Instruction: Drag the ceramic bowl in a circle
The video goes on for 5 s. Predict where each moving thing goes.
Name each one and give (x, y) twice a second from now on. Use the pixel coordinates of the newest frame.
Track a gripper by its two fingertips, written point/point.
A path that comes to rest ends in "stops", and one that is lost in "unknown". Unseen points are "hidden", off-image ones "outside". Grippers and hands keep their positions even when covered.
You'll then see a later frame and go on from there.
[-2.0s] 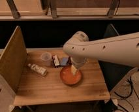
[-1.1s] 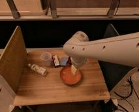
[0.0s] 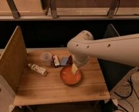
robot's right gripper: (75, 73)/(86, 62) (80, 70)/(92, 63) (82, 69)/(95, 63) (82, 71)/(94, 65) (82, 73)/(94, 69) (81, 72)/(93, 68) (83, 69)/(94, 66) (78, 71)/(89, 67) (73, 73)/(83, 70) (72, 75)/(82, 72) (74, 76)/(84, 73)

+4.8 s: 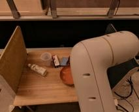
orange ceramic bowl: (71, 75) (70, 76) (69, 79) (68, 79) (67, 78) (64, 78) (62, 78) (66, 80) hidden hidden hidden
robot's right gripper: (73, 75)/(83, 72) (76, 77)/(82, 75) (78, 77)/(79, 76) (75, 74)/(76, 74) (76, 70)/(77, 70) (73, 68)/(74, 67) (69, 70)/(70, 70) (74, 74)/(74, 74) (80, 71)/(80, 70) (71, 68)/(72, 68) (65, 70)/(65, 69)

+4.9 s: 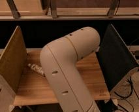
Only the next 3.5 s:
robot's right gripper: (65, 69)/(66, 68) (68, 75)/(68, 75) (74, 71)/(75, 71) (71, 67)/(72, 67) (67, 69)/(67, 69) (70, 72)/(72, 70) (67, 76)/(74, 72) (67, 76)/(75, 71)

